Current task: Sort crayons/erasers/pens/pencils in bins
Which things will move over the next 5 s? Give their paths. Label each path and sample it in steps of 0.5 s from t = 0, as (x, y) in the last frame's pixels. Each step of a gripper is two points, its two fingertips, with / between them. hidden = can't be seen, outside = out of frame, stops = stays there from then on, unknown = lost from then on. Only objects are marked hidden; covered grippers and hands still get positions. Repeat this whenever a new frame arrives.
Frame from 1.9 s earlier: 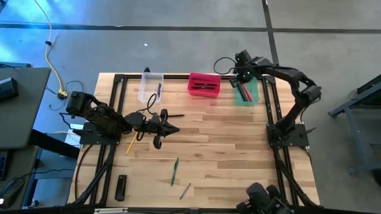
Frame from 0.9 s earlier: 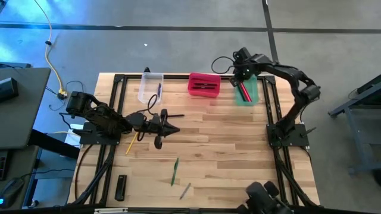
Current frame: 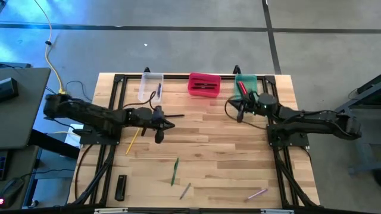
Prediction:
gray crayon: hidden hidden hidden (139, 118) (139, 118) (142, 119) (144, 106) (148, 93) (150, 91) stops
robot's left gripper: (175, 126)/(175, 126) (150, 124)/(150, 124) (146, 117)/(146, 118) (140, 112)/(144, 115) (141, 114)/(143, 116) (146, 117)/(146, 117) (154, 104)/(154, 104) (155, 85)/(155, 85) (155, 86)/(155, 86) (155, 84)/(157, 85) (159, 81)/(159, 81)
robot's right gripper: (228, 101)/(228, 101) (226, 116)/(226, 116) (226, 120)/(226, 120) stops

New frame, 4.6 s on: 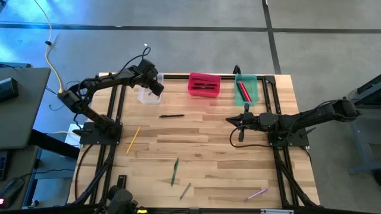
robot's left gripper: (155, 84)/(157, 85) (162, 84)/(162, 84) (170, 114)/(170, 114) (172, 122)/(172, 123) (176, 116)/(176, 120) (177, 120)/(178, 122) (178, 127)/(178, 127) (179, 122)/(179, 122) (177, 114)/(178, 118) (178, 116)/(178, 117) (185, 116)/(185, 116)

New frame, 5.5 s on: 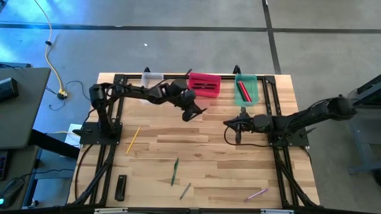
black pen: (197, 114) (201, 112) (203, 113) (203, 115) (204, 118) (209, 113) (225, 98) (220, 87) (206, 85) stops
robot's left gripper: (201, 112)/(201, 112) (204, 105)/(204, 106) (205, 109)/(205, 109) (206, 110)/(206, 110) (206, 113)/(205, 115) (202, 111)/(203, 116) (192, 112)/(192, 113) (179, 114)/(179, 114) (178, 115)/(178, 115) stops
robot's right gripper: (223, 123)/(223, 123) (216, 122)/(217, 119) (204, 120)/(205, 113) (199, 118)/(200, 113) (199, 117)/(200, 116) (203, 113)/(203, 112) (226, 95)/(227, 94) (220, 86)/(221, 85) (206, 83)/(207, 82) (205, 86)/(205, 85) (205, 86)/(206, 83)

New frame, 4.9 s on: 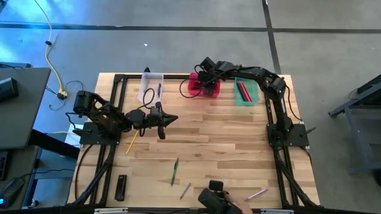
robot's left gripper: (178, 117)/(178, 117) (178, 118)/(178, 118) (178, 115)/(178, 115) (177, 113)/(177, 113) (179, 117)/(179, 117) (179, 123)/(179, 123) (175, 126)/(175, 126) stops
robot's right gripper: (205, 87)/(205, 84) (202, 87)/(202, 86) (214, 90)/(214, 90) (225, 102)/(225, 102) (233, 138)/(233, 138) (234, 161)/(234, 161) (239, 180)/(239, 180) (260, 200)/(257, 193) (257, 196)/(256, 192) (255, 193)/(255, 192) (245, 186)/(245, 185)

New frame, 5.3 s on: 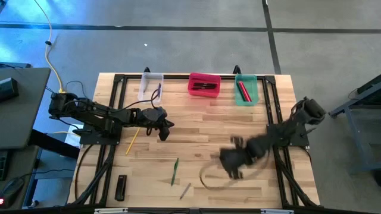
light purple pen: (222, 159) (205, 91) (204, 75) (204, 80) (203, 80) (203, 80) (203, 81) stops
robot's left gripper: (174, 125)/(174, 125) (174, 124)/(174, 124) (174, 120)/(174, 120) (174, 120)/(174, 120) (174, 120)/(174, 120) (172, 118)/(172, 118) (169, 114)/(169, 114) (157, 111)/(157, 111) (144, 118)/(144, 118) (140, 125)/(142, 126) (139, 128)/(142, 129)
robot's right gripper: (229, 161)/(230, 160) (208, 96)/(209, 95) (205, 77)/(205, 76) (206, 83)/(206, 82) (204, 83)/(204, 82) (203, 82)/(204, 81) (204, 83)/(204, 83) (205, 82)/(206, 79) (204, 84)/(204, 84) (208, 93)/(208, 93) (207, 96)/(207, 96)

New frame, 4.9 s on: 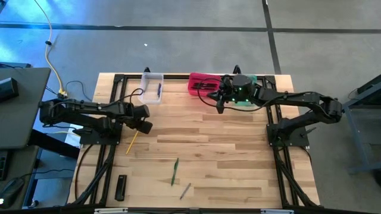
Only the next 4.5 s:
yellow pencil: (133, 140) (137, 140) (140, 139) (161, 125) (171, 119) (172, 119) (172, 119) (172, 118) (180, 110) (211, 89)
robot's left gripper: (139, 127)/(143, 129) (139, 127)/(140, 127) (147, 124)/(147, 124) (165, 110)/(165, 110) (167, 105)/(167, 105) (167, 105)/(167, 105) (167, 104)/(167, 104) (167, 103)/(167, 103) (169, 104)/(170, 105) (170, 106)/(170, 107)
robot's right gripper: (207, 95)/(207, 95) (207, 96)/(207, 96) (206, 96)/(206, 96) (206, 98)/(206, 98) (190, 113)/(191, 111) (174, 116)/(175, 113) (168, 112)/(170, 109) (169, 111)/(169, 111) (175, 104)/(175, 104) (205, 84)/(205, 84)

